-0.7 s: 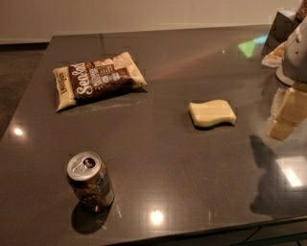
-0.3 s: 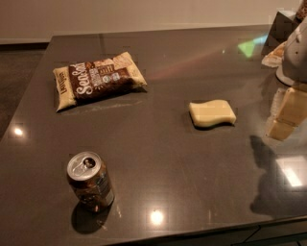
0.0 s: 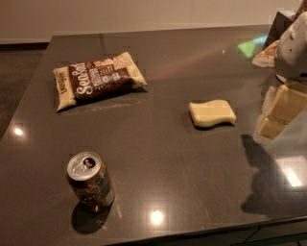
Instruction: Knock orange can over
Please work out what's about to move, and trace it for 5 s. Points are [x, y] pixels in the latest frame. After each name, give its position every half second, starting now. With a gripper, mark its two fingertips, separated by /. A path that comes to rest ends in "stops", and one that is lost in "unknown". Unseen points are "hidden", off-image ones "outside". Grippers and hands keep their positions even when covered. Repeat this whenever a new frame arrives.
orange soda can: [91, 182] [91, 182] [91, 182] [91, 182] [91, 182] [91, 182] [91, 182] [90, 178] [101, 163] [120, 143] [138, 136]
robot gripper: [260, 140]/[255, 61] [225, 148]/[218, 68] [187, 160]/[181, 77] [152, 176]/[147, 88] [127, 198]/[120, 103] [105, 219]/[100, 120] [95, 221]/[93, 130] [87, 200]/[88, 150] [96, 178]/[98, 142] [116, 156]/[117, 123] [135, 148]/[135, 118]

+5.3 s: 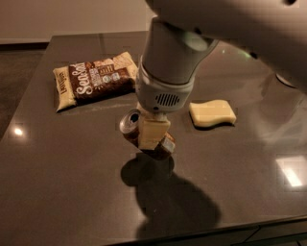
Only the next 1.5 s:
orange soda can: [147, 135] [149, 137] [143, 142] [138, 145]
robot gripper: [145, 147]/[143, 118] [148, 150]/[146, 122] [146, 159]/[144, 123] [145, 166]/[142, 123]

